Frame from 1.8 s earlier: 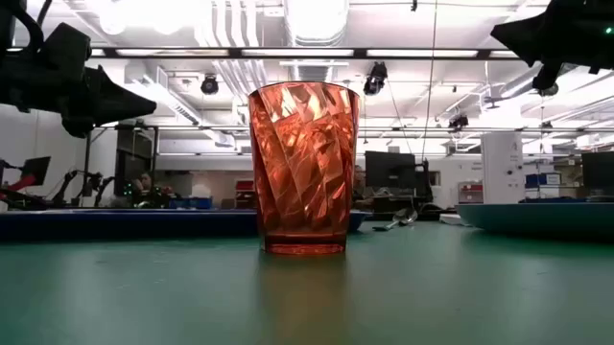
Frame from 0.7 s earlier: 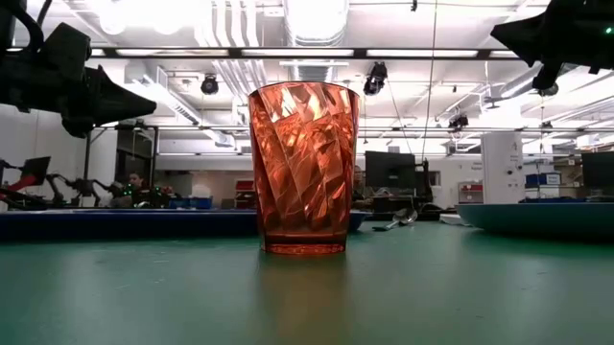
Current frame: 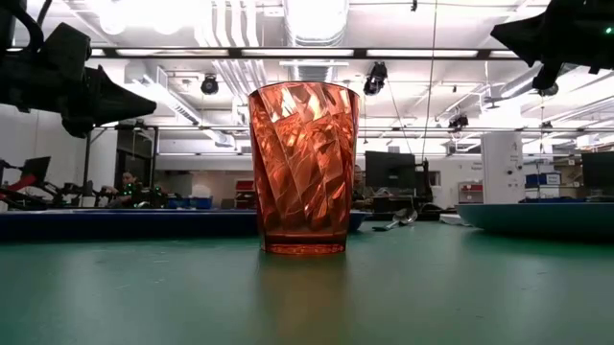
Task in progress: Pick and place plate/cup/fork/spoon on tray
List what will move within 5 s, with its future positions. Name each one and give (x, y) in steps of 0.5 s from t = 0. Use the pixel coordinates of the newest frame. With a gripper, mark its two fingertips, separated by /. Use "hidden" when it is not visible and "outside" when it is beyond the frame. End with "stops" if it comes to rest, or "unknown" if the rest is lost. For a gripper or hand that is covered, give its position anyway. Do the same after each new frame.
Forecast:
robot's left gripper: (150, 111)/(151, 109) (150, 111)/(151, 109) (150, 110)/(151, 110) (148, 60)/(148, 57) (140, 14)/(139, 10) outside outside (302, 17)/(305, 12) (298, 46)/(299, 42) (294, 81)/(301, 68) (290, 111)/(299, 97)
robot's right gripper: (480, 46)/(480, 46) (480, 46)/(480, 46) (480, 46)/(480, 46) (481, 45)/(481, 45) (480, 45)/(480, 45) (486, 31)/(486, 31) stops

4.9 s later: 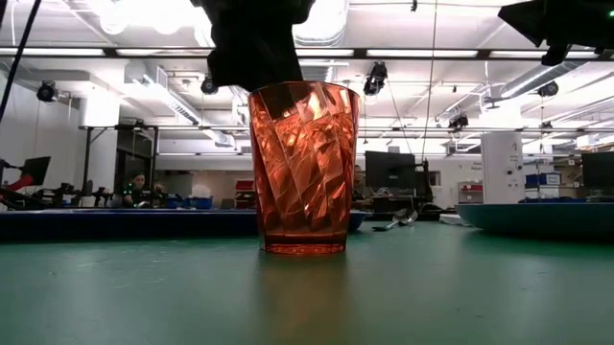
orange translucent cup: (304, 167) (304, 167) (271, 159) (216, 146) (161, 132) (130, 163) (114, 178) (113, 183) (128, 184) stops
robot's left gripper: (290, 104)/(300, 90) (286, 130)/(291, 118) (290, 125)/(290, 124) (270, 51)/(270, 51) (141, 105)/(141, 105) (108, 133)/(108, 133) (94, 145)/(97, 146) (93, 150)/(97, 151) (107, 152)/(111, 152) (109, 148)/(112, 148) (151, 123)/(154, 122)

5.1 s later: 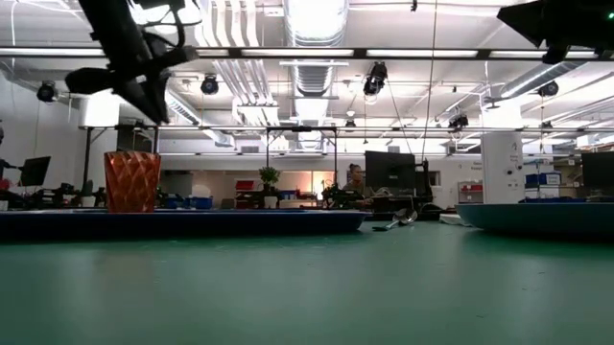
metal fork: hidden hidden hidden hidden hidden hidden hidden (56, 158) (156, 163) (226, 174) (228, 184)
robot's left gripper: (162, 120)/(165, 119) (214, 78)/(217, 75) outside outside outside outside outside outside (233, 121)/(233, 121) (237, 146)/(237, 146) (232, 161)/(232, 161)
robot's right gripper: (485, 29)/(485, 29) (495, 8)/(495, 8) outside (498, 0)/(498, 0) stops

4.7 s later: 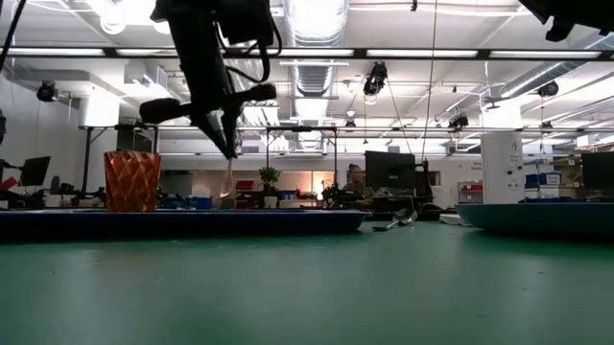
metal fork: (227, 178) (229, 188) (231, 199) (232, 209) stops
robot's left gripper: (232, 152)/(232, 152) (233, 167)/(233, 167) (225, 179)/(232, 178) (270, 133)/(276, 130) (298, 53)/(300, 52) (273, 21)/(274, 21) (217, 2)/(217, 2) outside outside outside/(190, 1) (189, 3)/(190, 6)
robot's right gripper: (495, 3)/(495, 3) (495, 3)/(495, 3) (495, 3)/(495, 3) (494, 0)/(494, 0) (434, 2)/(434, 2) (353, 5)/(353, 5) (288, 28)/(288, 28) (250, 70)/(250, 70) (218, 105)/(218, 105) (195, 153)/(195, 153) (203, 178)/(203, 178)

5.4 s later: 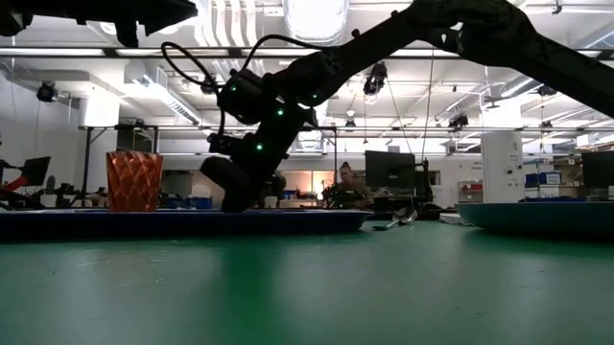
orange translucent cup: (134, 184) (136, 184) (138, 184) (140, 184) (140, 184) (145, 184) (152, 184) stops
dark blue tray: (182, 224) (185, 224) (187, 224) (189, 224) (189, 224) (198, 224) (210, 224) stops
robot's left gripper: (189, 5)/(190, 8) (186, 9)/(188, 12) (171, 7)/(174, 9) (165, 6)/(168, 8) (161, 6)/(164, 8) (161, 6)/(164, 8) (161, 6)/(164, 8) (161, 6)/(164, 8) (161, 7)/(164, 9) (161, 9)/(165, 11) (161, 15)/(164, 18)
robot's right gripper: (210, 183)/(210, 183) (222, 182)/(222, 182) (237, 180)/(237, 180) (244, 169)/(244, 169) (225, 178)/(225, 178) (253, 191)/(253, 191) (282, 193)/(282, 193) (288, 188)/(288, 188) (330, 156)/(330, 156) (376, 189)/(376, 189) (385, 200)/(385, 200)

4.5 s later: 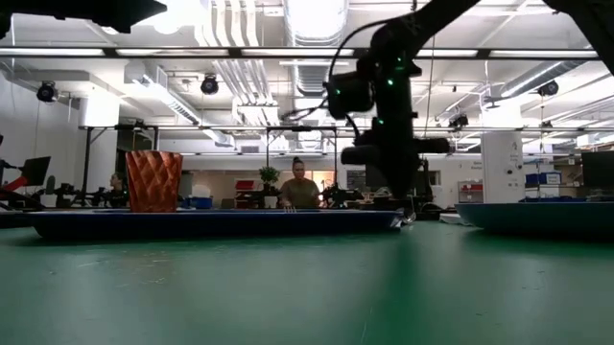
metal spoon: (402, 221) (402, 221) (402, 221) (402, 221) (405, 223) (401, 217) (380, 193) (353, 181) (333, 200) (322, 212) (324, 214)
robot's right gripper: (376, 189)/(376, 189) (385, 200)/(385, 200) (367, 199)/(380, 200) (371, 208)/(384, 209) (375, 216)/(383, 217) (377, 214)/(378, 214) (358, 176)/(358, 176) (325, 163)/(325, 163) (301, 184)/(301, 184) (303, 193)/(303, 193) (305, 195)/(305, 195)

